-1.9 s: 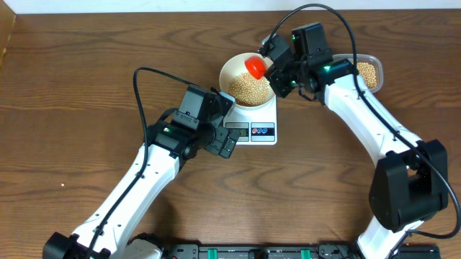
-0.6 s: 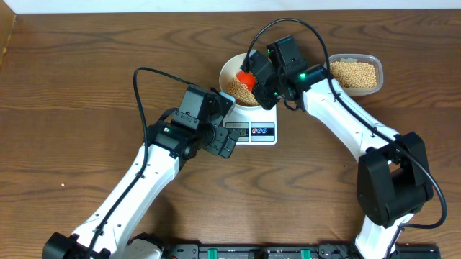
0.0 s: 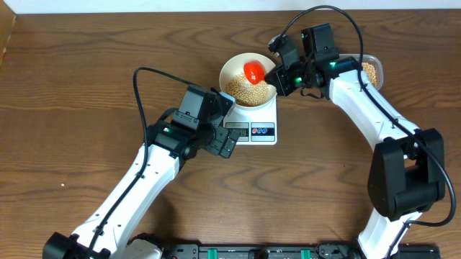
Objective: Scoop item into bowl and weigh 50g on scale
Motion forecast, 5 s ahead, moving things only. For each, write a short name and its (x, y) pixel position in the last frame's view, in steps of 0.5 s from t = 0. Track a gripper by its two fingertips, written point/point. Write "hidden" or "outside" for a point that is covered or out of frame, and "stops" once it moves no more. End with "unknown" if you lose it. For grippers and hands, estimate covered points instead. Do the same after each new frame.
red measuring scoop: (263, 74) (264, 64) (291, 48) (327, 38) (351, 42) (366, 57) (373, 63) (369, 65) (364, 69) (364, 78) (372, 80)
robot's right gripper: (266, 78)/(266, 78) (270, 68)/(270, 68) (298, 53)/(298, 53) (338, 42)/(338, 42) (359, 45)/(359, 45) (369, 64)/(369, 64) (384, 69)/(384, 69) (371, 72)/(371, 72) (368, 70)/(368, 70) (369, 81)/(369, 81) (380, 81)/(380, 81)

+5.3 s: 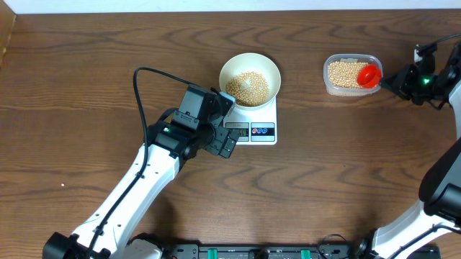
red measuring scoop: (377, 81) (375, 83) (394, 81) (374, 81) (372, 82) (370, 81) (366, 75) (369, 81) (371, 84) stops
robot's right gripper: (381, 82)/(381, 82) (383, 85)/(389, 93) (403, 78)/(409, 89) (382, 69)/(391, 81) (369, 68)/(386, 89) (371, 68)/(388, 91) (369, 61)/(383, 80) (369, 75)/(388, 98) (372, 83)/(394, 105) (385, 68)/(409, 89) (407, 63)/(443, 78)

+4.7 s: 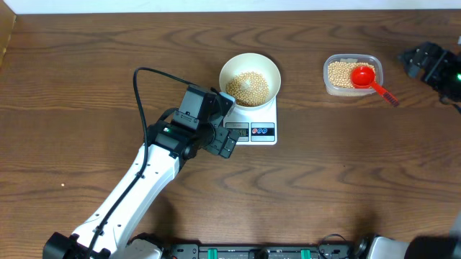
robot's right gripper: (401, 54)/(431, 72) (410, 65)/(448, 79) (410, 66)/(448, 81) (406, 79)/(444, 96) (404, 97)/(449, 110) (372, 128)/(415, 134) (358, 140)/(398, 144) stops

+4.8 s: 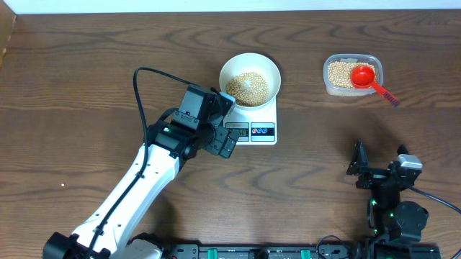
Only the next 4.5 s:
robot's left gripper: (206, 120)/(236, 138) (206, 120)/(236, 138) (182, 88)/(219, 105) (119, 109)/(161, 112) (111, 144)/(152, 140) (117, 149)/(156, 145) stops

